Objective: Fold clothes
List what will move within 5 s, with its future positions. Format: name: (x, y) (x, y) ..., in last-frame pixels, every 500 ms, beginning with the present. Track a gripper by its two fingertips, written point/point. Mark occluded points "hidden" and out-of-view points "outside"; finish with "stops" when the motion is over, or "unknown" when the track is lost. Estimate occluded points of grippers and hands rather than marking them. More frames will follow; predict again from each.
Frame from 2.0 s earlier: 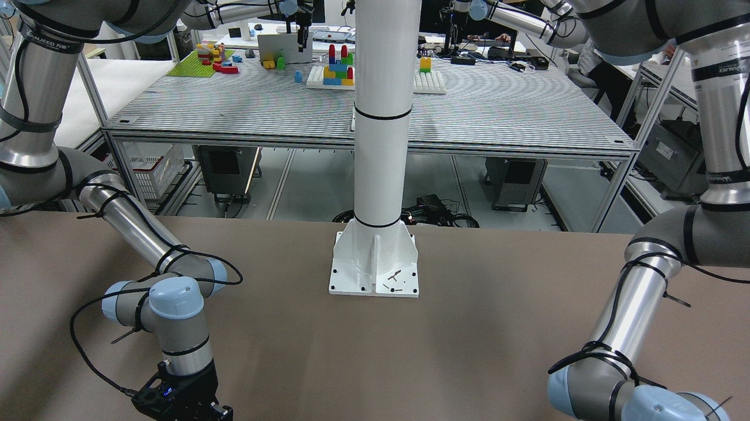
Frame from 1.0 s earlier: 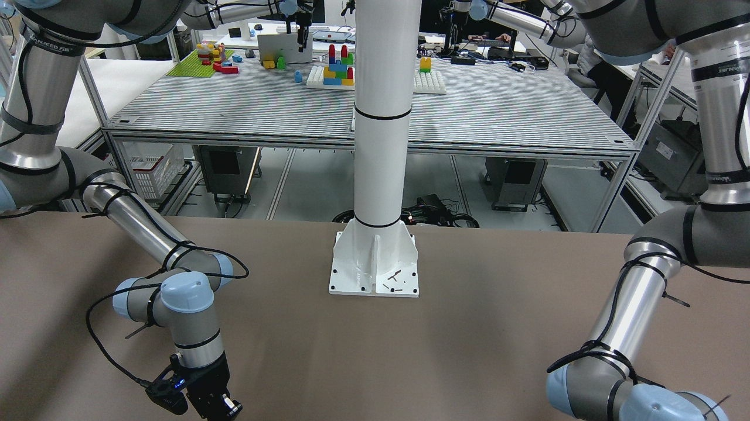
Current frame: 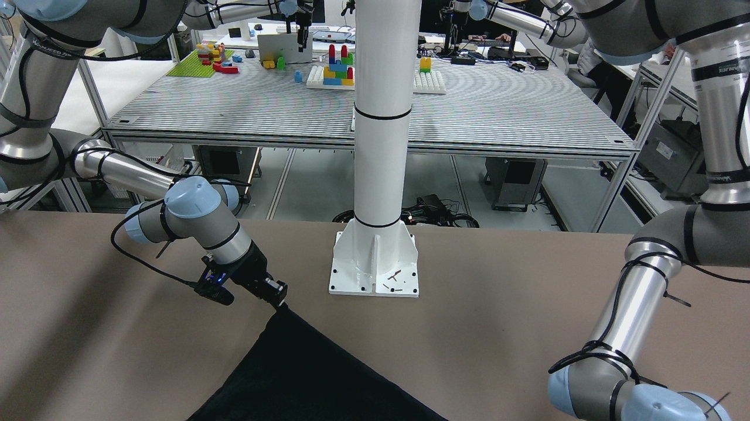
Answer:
black T-shirt: (305, 384) (308, 377) (310, 371) (313, 365) (313, 365) (313, 365) (313, 365) (315, 365) (318, 364) (321, 364) (337, 370)
left gripper: (278, 309)/(282, 305) (284, 291)/(289, 286) (291, 273)/(296, 268) (296, 260)/(301, 254) (289, 277)/(296, 272) (282, 286)/(292, 282) (275, 295)/(289, 291) (272, 299)/(287, 296) (271, 299)/(286, 297) (271, 299)/(285, 297) (264, 311)/(283, 311)
right gripper: outside outside outside outside (469, 415)/(484, 420) (461, 407)/(478, 413) (453, 399)/(472, 405) (455, 395)/(472, 401) (465, 393)/(477, 399) (475, 392)/(482, 397) outside

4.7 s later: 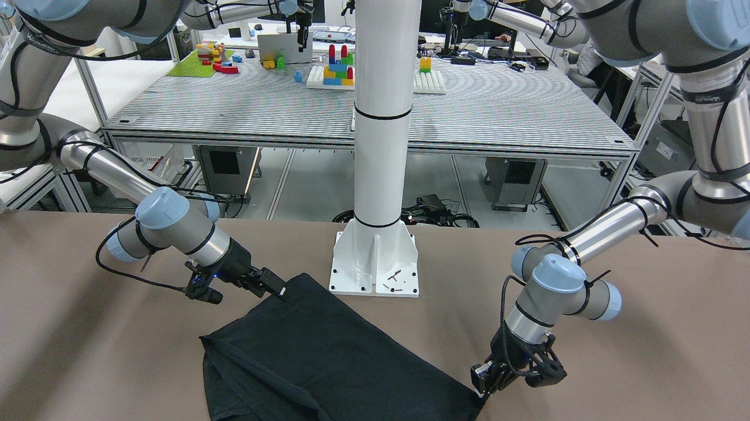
black T-shirt: (322, 364) (344, 373) (359, 382) (363, 386) (363, 386) (363, 386) (363, 386) (363, 386) (363, 386) (363, 386) (354, 379)
left gripper: (271, 299)/(285, 297) (261, 317)/(281, 317) (249, 334)/(272, 337) (256, 350)/(283, 354) (283, 355)/(312, 358) (311, 350)/(335, 347) (315, 355)/(336, 353) (319, 359)/(336, 358) (318, 360)/(330, 359) (316, 361)/(324, 360) (308, 339)/(314, 338)

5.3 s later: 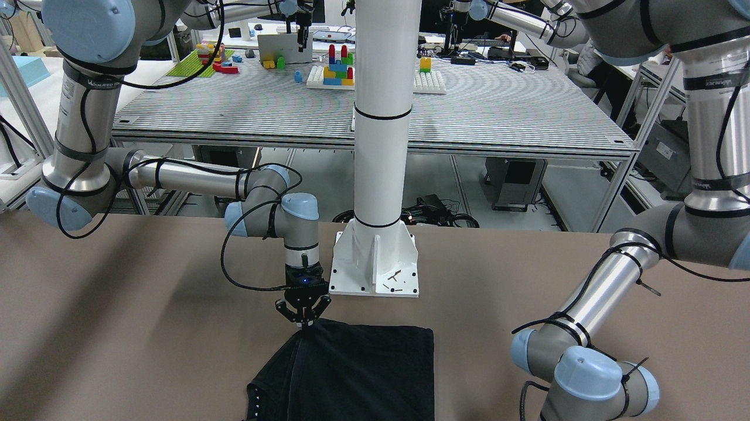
black T-shirt: (349, 375) (349, 375) (349, 375) (347, 376) (335, 378) stops
left gripper: (304, 326)/(308, 326) (275, 352)/(314, 348) outside outside outside outside outside outside (284, 343)/(311, 344) (286, 341)/(305, 340) (289, 340)/(299, 337)

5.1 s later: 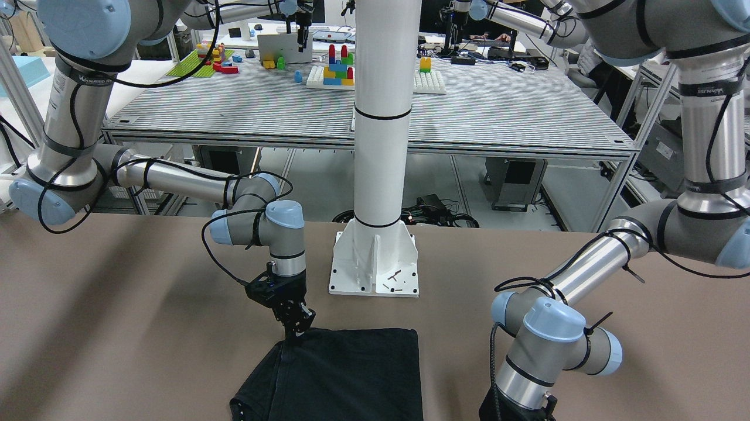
black T-shirt: (334, 378) (334, 377) (335, 376) (335, 375) (335, 374) (335, 372) (336, 371) (335, 375) (329, 389) (323, 403) (316, 414)
left gripper: (289, 339)/(298, 336) (289, 333)/(297, 330) (289, 328)/(297, 324) (290, 323)/(297, 320) (292, 321)/(299, 318) (294, 320)/(301, 316) (295, 317)/(302, 313) (295, 315)/(302, 311) outside outside outside
right gripper: outside outside outside (436, 405)/(453, 408) (425, 369)/(440, 375) (415, 333)/(426, 341) (413, 319)/(421, 325) (414, 315)/(418, 319) outside outside outside

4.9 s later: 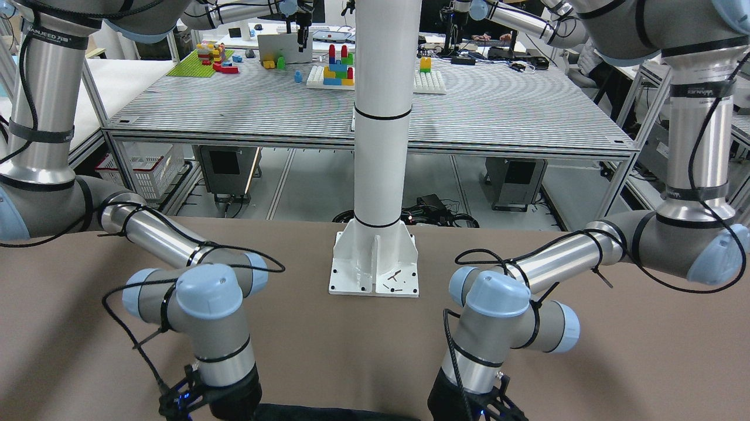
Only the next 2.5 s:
black T-shirt: (319, 414) (304, 415) (291, 416) stops

